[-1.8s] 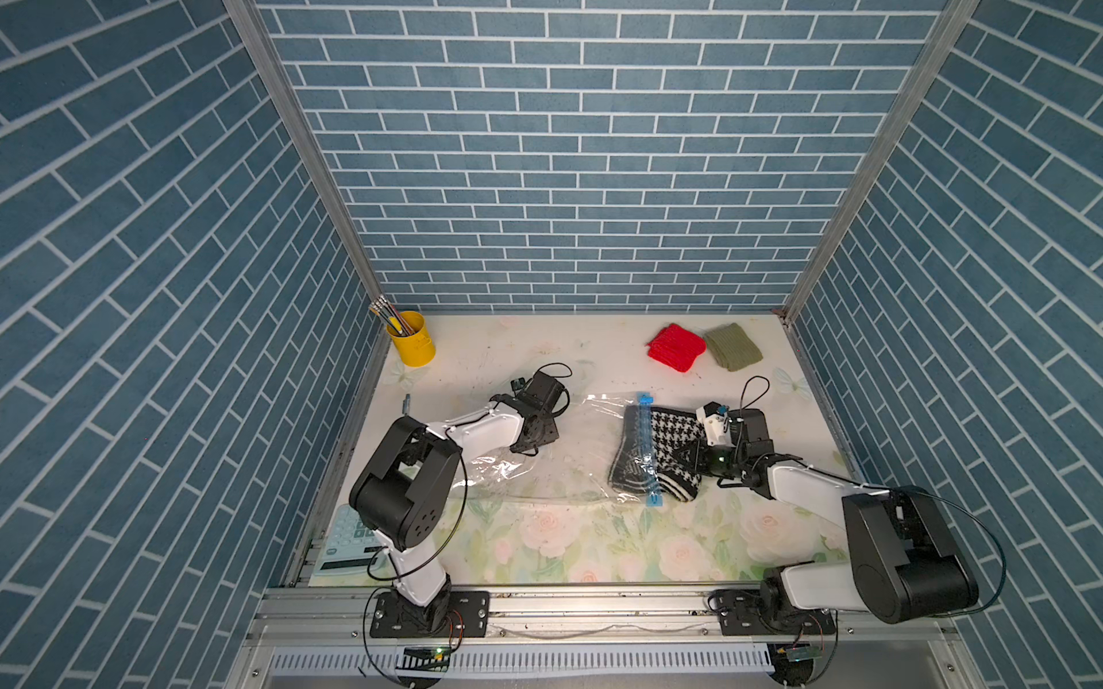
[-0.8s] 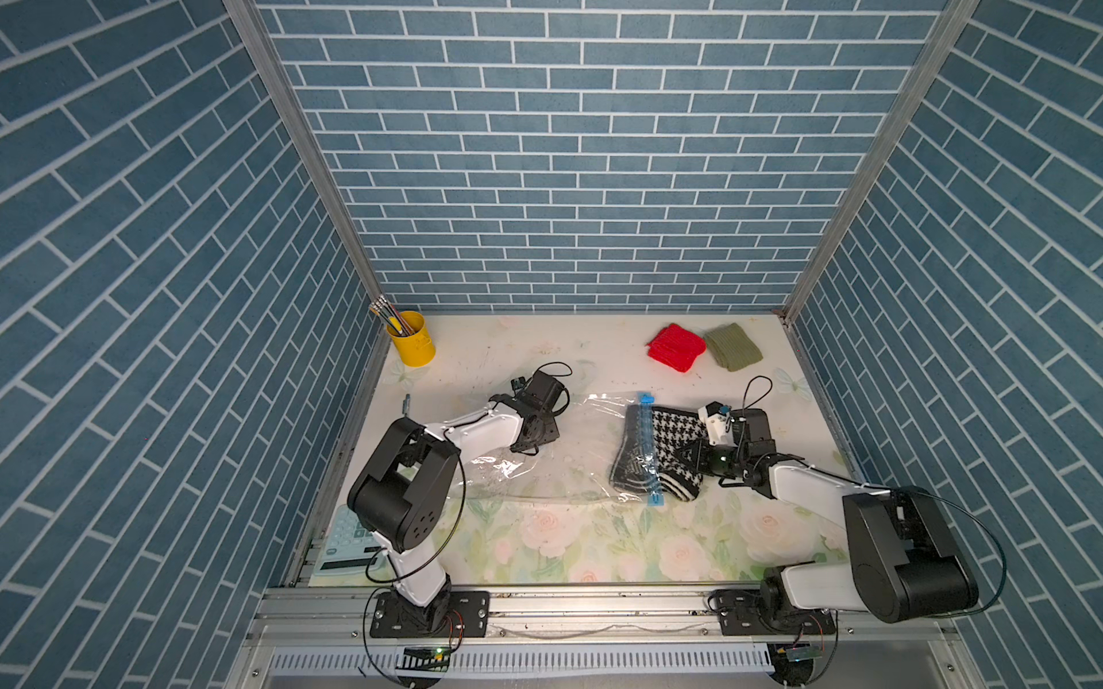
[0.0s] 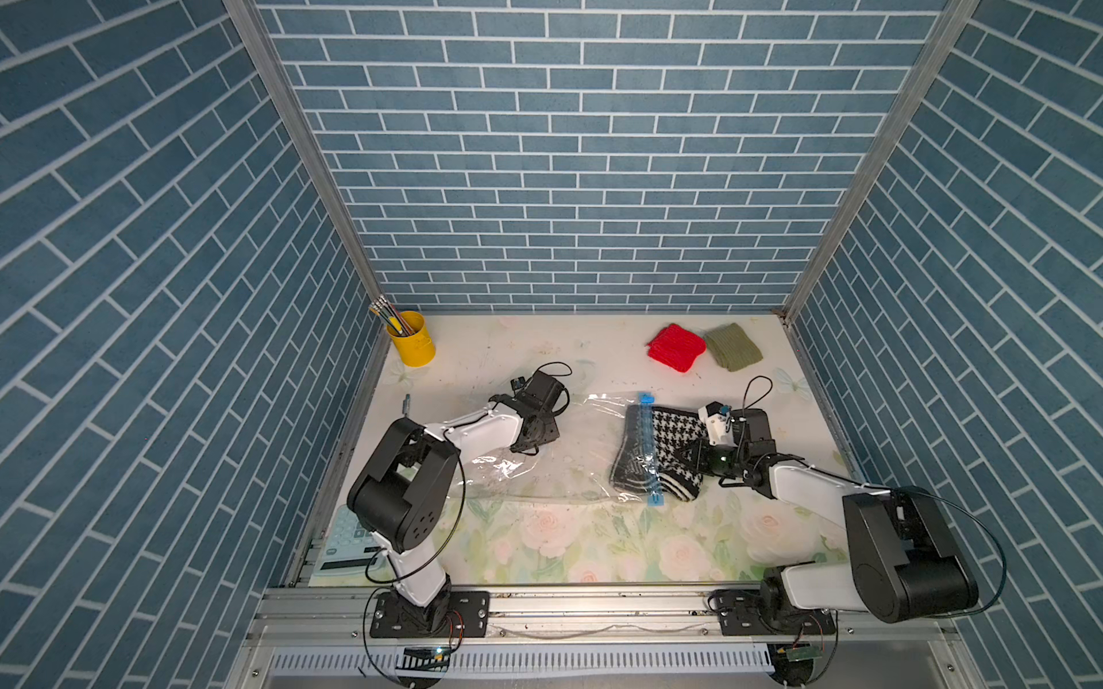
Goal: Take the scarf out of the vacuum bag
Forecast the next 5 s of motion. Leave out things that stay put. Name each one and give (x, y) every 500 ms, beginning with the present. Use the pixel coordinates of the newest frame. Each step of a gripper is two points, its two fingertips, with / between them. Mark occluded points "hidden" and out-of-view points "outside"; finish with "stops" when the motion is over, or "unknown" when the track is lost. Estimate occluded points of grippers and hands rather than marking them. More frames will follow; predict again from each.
black and white houndstooth scarf: (658, 451) (658, 451) (659, 451) (659, 450) (660, 450) (667, 446) (674, 442) (688, 437) (703, 432) stops
robot's right gripper: (677, 453)/(680, 454) (677, 453)/(680, 454) (679, 452)/(682, 453) (679, 452)/(682, 453) (679, 452)/(682, 453) (680, 452)/(683, 453) (688, 448)/(691, 449) (700, 444)/(703, 445) (720, 437)/(723, 439) stops

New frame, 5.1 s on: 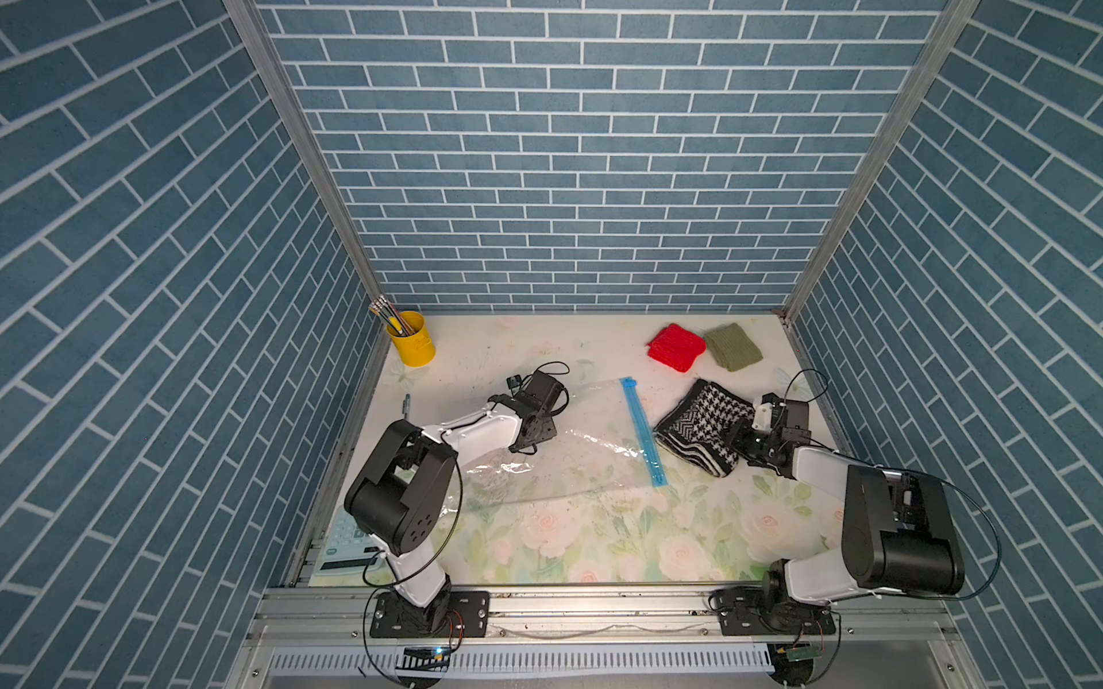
robot's left gripper: (526, 434)/(540, 429) (526, 434)/(540, 429) (526, 433)/(540, 428) (530, 424)/(544, 419) (535, 412)/(549, 406) (518, 405)/(557, 393) (459, 370)/(506, 353) (416, 426)/(463, 415) (425, 412)/(469, 406) (429, 403)/(472, 402) (430, 403)/(473, 402)
robot's right gripper: (723, 433)/(725, 435) (723, 433)/(726, 435) (724, 433)/(727, 435) (730, 417)/(763, 440) (706, 410)/(720, 422) (708, 402)/(732, 420) (781, 379)/(822, 400) (751, 416)/(796, 425) (730, 406)/(774, 410) stops

